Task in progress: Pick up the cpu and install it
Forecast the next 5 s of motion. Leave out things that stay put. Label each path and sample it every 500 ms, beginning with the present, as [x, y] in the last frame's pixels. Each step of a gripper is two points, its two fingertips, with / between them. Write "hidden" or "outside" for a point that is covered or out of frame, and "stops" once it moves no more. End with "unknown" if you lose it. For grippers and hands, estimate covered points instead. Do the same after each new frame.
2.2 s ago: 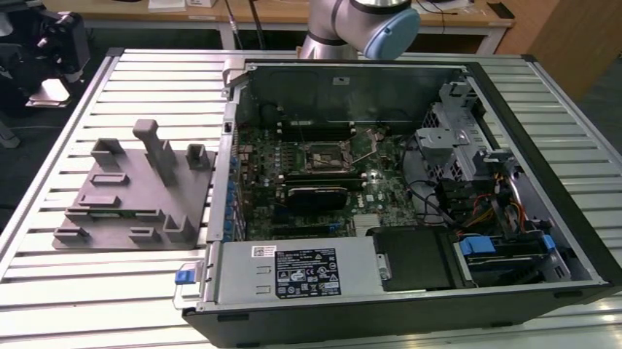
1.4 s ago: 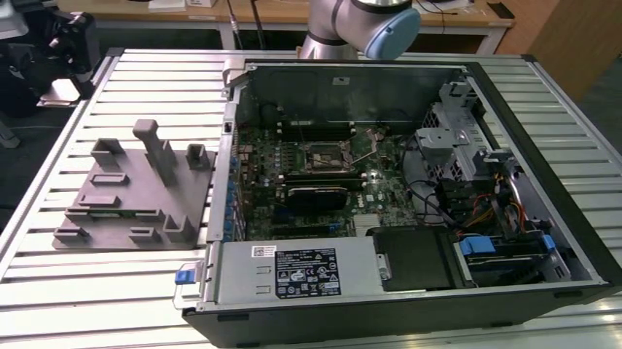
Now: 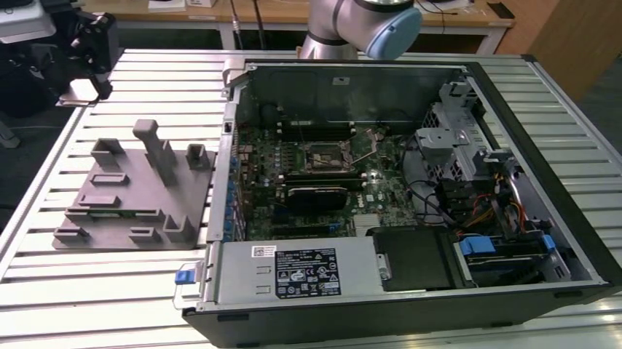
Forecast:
silver square CPU: [79, 92] [85, 92] [91, 92] [97, 92] [103, 92] [108, 91] [115, 91] [122, 91] [129, 91] [136, 91] [143, 91]
gripper: [109, 101]/[73, 98] [115, 101]/[79, 98] [121, 101]/[85, 98] [126, 101]/[90, 98] [131, 101]/[95, 98] [136, 101]/[100, 98] [142, 101]/[106, 98] [148, 101]/[113, 98] [155, 101]/[120, 98] [162, 101]/[127, 98] [169, 101]/[134, 98]

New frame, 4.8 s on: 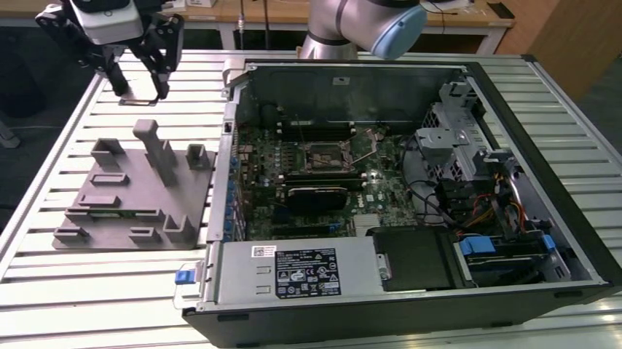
silver square CPU: [140, 91] [148, 91] [157, 91] [166, 91] [173, 91] [179, 91] [187, 91] [195, 91] [203, 91] [211, 91] [219, 91]
gripper: [166, 101]/[131, 98] [173, 101]/[138, 98] [181, 100]/[146, 98] [190, 100]/[155, 98] [197, 100]/[163, 98] [204, 100]/[170, 98] [211, 100]/[177, 98] [218, 100]/[184, 98] [225, 100]/[191, 98] [232, 100]/[198, 98] [239, 100]/[205, 98]

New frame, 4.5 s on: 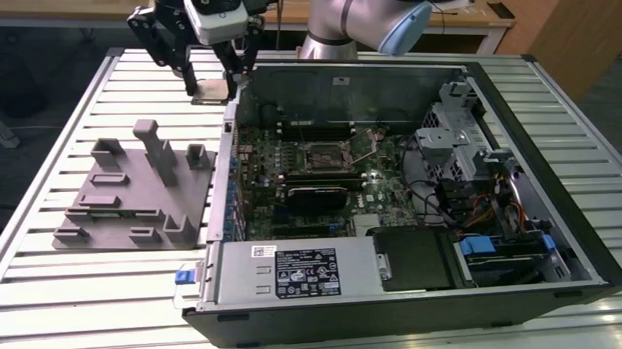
silver square CPU: [211, 91] [219, 91] [227, 91] [235, 91] [243, 91] [253, 91] [263, 91] [274, 91] [284, 91] [293, 91] [302, 90]
gripper: [232, 100]/[198, 98] [239, 100]/[205, 98] [246, 100]/[213, 98] [255, 100]/[221, 98] [264, 100]/[230, 98] [273, 100]/[240, 98] [283, 100]/[250, 98] [292, 100]/[259, 98] [301, 100]/[268, 98] [310, 100]/[277, 98] [319, 100]/[286, 98]

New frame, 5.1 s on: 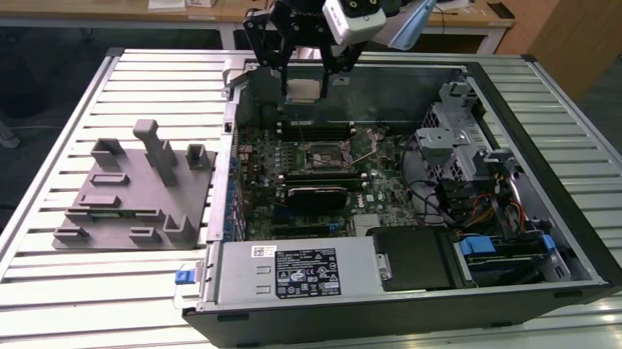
silver square CPU: [303, 90] [313, 90] [323, 90] [331, 90] [336, 90] [336, 91] [336, 95] [335, 100] [335, 104] stops
gripper: [321, 100]/[288, 98] [330, 100]/[298, 98] [339, 100]/[307, 98] [347, 100]/[315, 98] [351, 100]/[319, 98] [351, 101]/[320, 98] [351, 105]/[319, 103] [350, 109]/[319, 107] [349, 112]/[318, 110] stops

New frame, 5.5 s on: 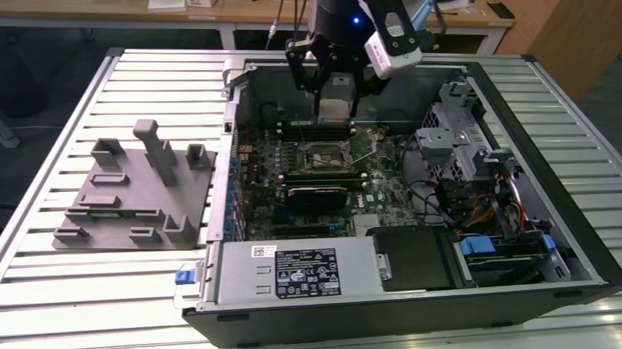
silver square CPU: [334, 111] [334, 112] [333, 115] [333, 117] [332, 120] [332, 124] [332, 127] [331, 130] stops
gripper: [348, 118]/[318, 117] [348, 120]/[318, 118] [347, 122]/[318, 120] [347, 124]/[317, 122] [346, 128]/[317, 126] [345, 132]/[317, 130] [345, 135]/[316, 133] [344, 138]/[316, 136] stops

